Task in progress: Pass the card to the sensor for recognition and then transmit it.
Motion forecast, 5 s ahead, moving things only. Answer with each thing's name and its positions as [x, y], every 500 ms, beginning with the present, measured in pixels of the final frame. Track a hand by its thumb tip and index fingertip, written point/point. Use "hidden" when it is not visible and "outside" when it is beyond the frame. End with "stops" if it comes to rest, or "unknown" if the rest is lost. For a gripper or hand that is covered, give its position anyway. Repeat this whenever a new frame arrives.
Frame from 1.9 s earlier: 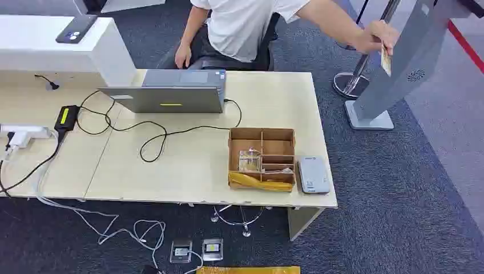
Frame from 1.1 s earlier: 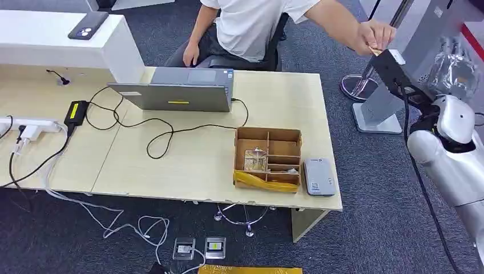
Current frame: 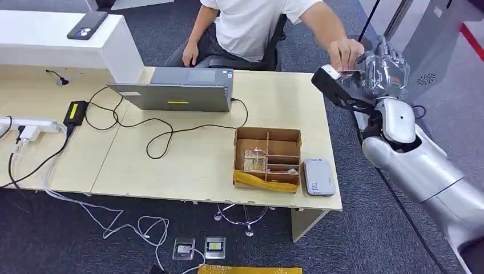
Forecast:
yellow card: [349, 74] [346, 81] [345, 89] [343, 119] [339, 143] [332, 157] [327, 165] [327, 164] [333, 140] [313, 90] [281, 84]
robot hand: [343, 79]/[361, 58] [347, 79]/[356, 61] [343, 88]/[349, 75] [340, 119]/[346, 107] [335, 144]/[341, 133] [327, 158]/[333, 148] [324, 166]/[329, 156] [323, 164]/[329, 154] [331, 140]/[335, 130] [314, 93]/[310, 82] [283, 86]/[279, 77]
human hand on the left: [194, 64]/[188, 67] [194, 65]/[188, 67] [194, 66]/[188, 68] [193, 65]/[188, 69] [191, 65]/[186, 70] [188, 66]/[183, 72] stops
human hand on the right: [337, 66]/[345, 70] [291, 89]/[286, 92] [264, 92]/[259, 97] [263, 95]/[261, 100] [265, 96]/[266, 102] [268, 97]/[272, 104] [265, 95]/[269, 103] [269, 91]/[272, 98] [289, 75]/[288, 77] [300, 81]/[312, 70] [273, 82]/[281, 86]

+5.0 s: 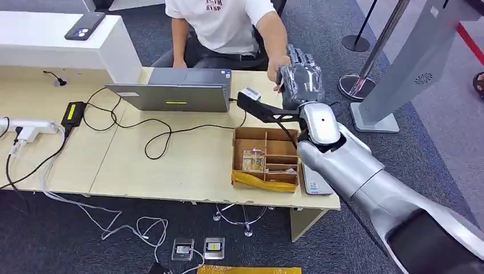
yellow card: [281, 84] [284, 89] [278, 107] [269, 112] stops
robot hand: [283, 86]/[279, 77] [287, 89]/[288, 74] [302, 99]/[318, 42] [305, 119]/[318, 63] [298, 144]/[303, 90] [286, 165]/[285, 115] [278, 178]/[277, 131] [271, 191]/[269, 146] [278, 195]/[276, 154] [278, 195]/[276, 154] [278, 190]/[281, 148]
human hand on the left: [185, 68]/[181, 74] [185, 67]/[180, 74] [185, 67]/[180, 73] [190, 66]/[186, 73] [203, 67]/[199, 73] [213, 68]/[209, 74] stops
human hand on the right: [273, 82]/[281, 86] [279, 81]/[289, 83] [272, 94]/[278, 101] [267, 100]/[274, 105] [264, 103]/[270, 107] [262, 102]/[267, 106] [262, 100]/[266, 105] stops

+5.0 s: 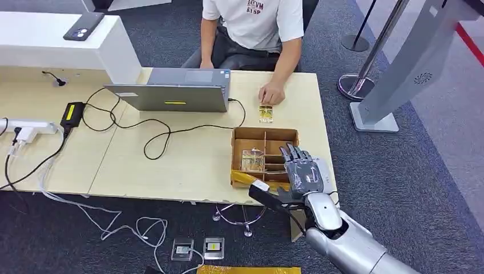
thin printed card: [278, 171] [278, 171] [278, 171] [277, 171] [276, 170] [275, 169] [284, 149] [295, 125] [300, 100] [294, 79] [285, 87]
robot hand: [278, 190]/[281, 148] [278, 189]/[282, 147] [277, 187]/[282, 145] [277, 184]/[282, 146] [277, 179]/[280, 153] [277, 174]/[279, 160] [289, 152]/[289, 141] [302, 126]/[302, 116] [308, 101]/[306, 91] [297, 81]/[299, 68] [287, 89]/[290, 73]
human hand on the right: [260, 98]/[263, 103] [260, 98]/[263, 103] [260, 98]/[263, 103] [260, 99]/[263, 103] [260, 99]/[263, 103] [260, 99]/[263, 104] [271, 97]/[277, 101] [285, 95]/[295, 99] [287, 93]/[296, 97] [281, 92]/[291, 95] [278, 89]/[286, 92]

